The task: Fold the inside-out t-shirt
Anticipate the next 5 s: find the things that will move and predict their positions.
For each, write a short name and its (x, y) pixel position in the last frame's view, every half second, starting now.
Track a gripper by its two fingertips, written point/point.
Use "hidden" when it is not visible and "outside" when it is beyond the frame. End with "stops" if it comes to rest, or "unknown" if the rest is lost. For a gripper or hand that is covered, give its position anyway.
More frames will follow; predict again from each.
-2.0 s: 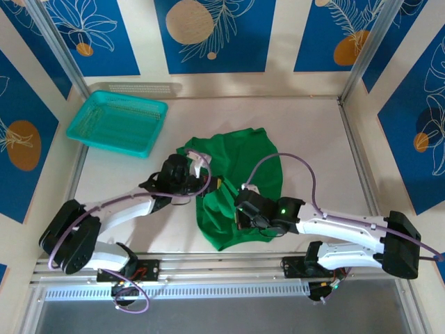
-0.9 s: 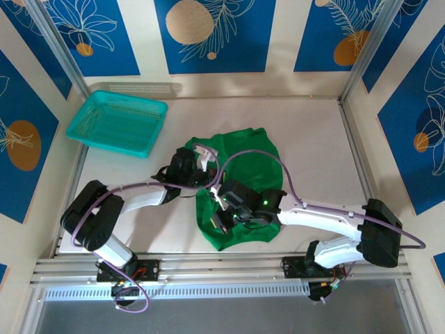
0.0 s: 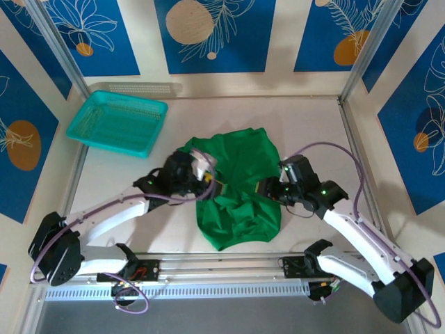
green t-shirt: (234, 184) (234, 184) (234, 184) (234, 180) (232, 176) (229, 173) (225, 159) (227, 163) (218, 136) (218, 123) (222, 142)
robot's left gripper: (212, 178)/(222, 186) (262, 214)/(264, 230) (272, 218)/(272, 233) (272, 206)/(272, 206) (253, 180)/(253, 181) (250, 169)/(250, 169) (218, 124)/(218, 124) (201, 109)/(202, 109) (200, 79)/(200, 79) (199, 51)/(200, 51) (190, 192)/(196, 195)
robot's right gripper: (259, 189)/(268, 192) (301, 196)/(310, 208) (303, 194)/(310, 207) (298, 193)/(307, 204) (248, 215)/(260, 219) (239, 230)/(239, 229) (258, 162)/(258, 162) (288, 115)/(288, 114) (270, 84)/(270, 84) (283, 51)/(283, 51) (237, 210)/(241, 203)

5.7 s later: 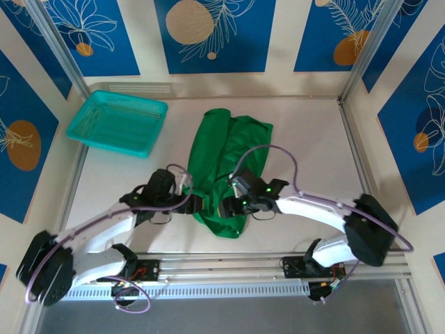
green t-shirt: (227, 169) (228, 169) (228, 170) (229, 170) (229, 170) (229, 175) (229, 177) (229, 177) (231, 183) (233, 190) (233, 190)
robot's left gripper: (191, 202)/(202, 203) (198, 208)/(199, 208) (189, 218)/(189, 218) (174, 211)/(183, 212) (160, 202)/(172, 202) (163, 201)/(174, 201) (179, 200)/(190, 201) (193, 200)/(207, 200) (209, 201)/(209, 201) (203, 217)/(212, 218) (214, 205)/(223, 207)
robot's right gripper: (224, 210)/(239, 206) (235, 219)/(239, 217) (255, 211)/(262, 211) (215, 212)/(226, 209) (204, 212)/(213, 212) (200, 221)/(200, 221) (203, 219)/(214, 218) (224, 191)/(235, 188) (248, 188)/(248, 188) (238, 194)/(250, 192) (250, 200)/(250, 200)

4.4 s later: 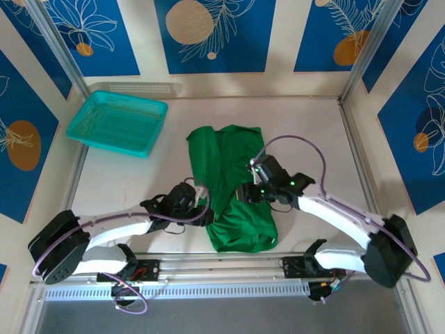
robot's left gripper: (206, 215)/(213, 216) (210, 205)/(221, 207) (210, 209)/(214, 210) (220, 194)/(231, 199) (227, 196)/(227, 196) (225, 188)/(225, 188) (215, 184)/(215, 184) (217, 191)/(217, 191) (217, 192)/(217, 192) (216, 186)/(216, 186) (208, 191)/(213, 191)
robot's right gripper: (242, 194)/(254, 192) (244, 204)/(244, 204) (262, 219)/(270, 220) (243, 193)/(251, 193) (239, 198)/(247, 198) (241, 198)/(241, 198) (236, 215)/(237, 215) (228, 198)/(234, 195) (235, 201)/(235, 201) (221, 189)/(221, 189) (231, 206)/(231, 206)

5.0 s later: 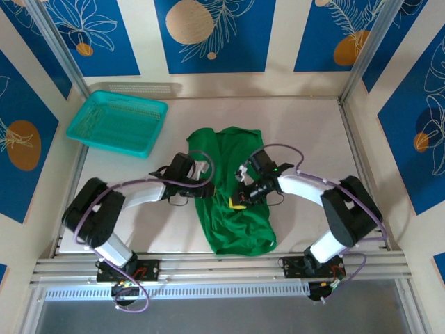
robot's left gripper: (208, 191)/(214, 191) (214, 205)/(220, 205) (218, 208)/(219, 208) (217, 207)/(218, 207) (227, 226)/(231, 231) (210, 205)/(221, 210) (217, 200)/(217, 200) (212, 208)/(213, 209) (205, 210)/(213, 214) (200, 210)/(209, 213) (206, 211)/(215, 212)
robot's right gripper: (231, 206)/(231, 206) (225, 200)/(233, 201) (229, 201)/(230, 201) (250, 191)/(250, 191) (247, 182)/(256, 182) (238, 200)/(241, 200) (246, 196)/(247, 196) (243, 191)/(251, 190) (229, 209)/(236, 207) (224, 204)/(224, 204) (231, 226)/(234, 224)

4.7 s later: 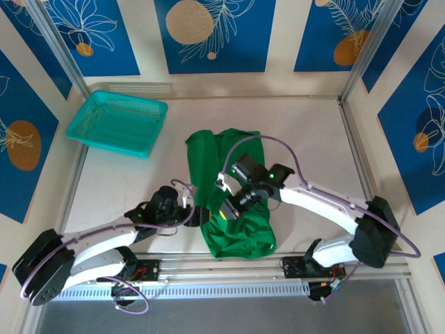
robot's left gripper: (200, 211)/(211, 214) (207, 210)/(216, 212) (208, 208)/(217, 210) (221, 191)/(230, 192) (207, 202)/(215, 204) (209, 211)/(217, 213) (221, 212)/(221, 212) (230, 207)/(230, 207) (232, 205)/(233, 206) (232, 204)/(232, 204) (227, 201)/(228, 201)
robot's right gripper: (224, 214)/(224, 214) (230, 210)/(235, 208) (228, 212)/(230, 211) (228, 180)/(228, 180) (218, 216)/(222, 216) (237, 206)/(245, 204) (239, 205)/(239, 205) (245, 198)/(250, 197) (241, 199)/(246, 198) (235, 201)/(241, 200) (234, 200)/(234, 200)

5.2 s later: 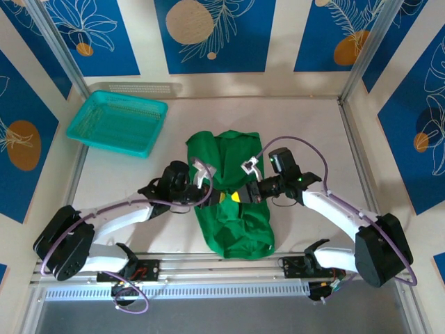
robot's left gripper: (222, 195)/(223, 195) (206, 200)/(211, 200) (206, 203)/(213, 200) (217, 203)/(220, 199) (218, 200)/(221, 197) (208, 197)/(214, 196) (202, 212)/(210, 213) (209, 225)/(216, 228) (211, 225)/(211, 225) (210, 224)/(210, 224) (211, 221)/(211, 221)
robot's right gripper: (233, 198)/(233, 198) (214, 222)/(216, 221) (221, 203)/(229, 201) (226, 205)/(236, 203) (232, 210)/(240, 208) (225, 216)/(225, 216) (224, 248)/(228, 243) (226, 216)/(233, 213) (241, 212)/(241, 212) (228, 219)/(231, 212) (226, 224)/(226, 213)

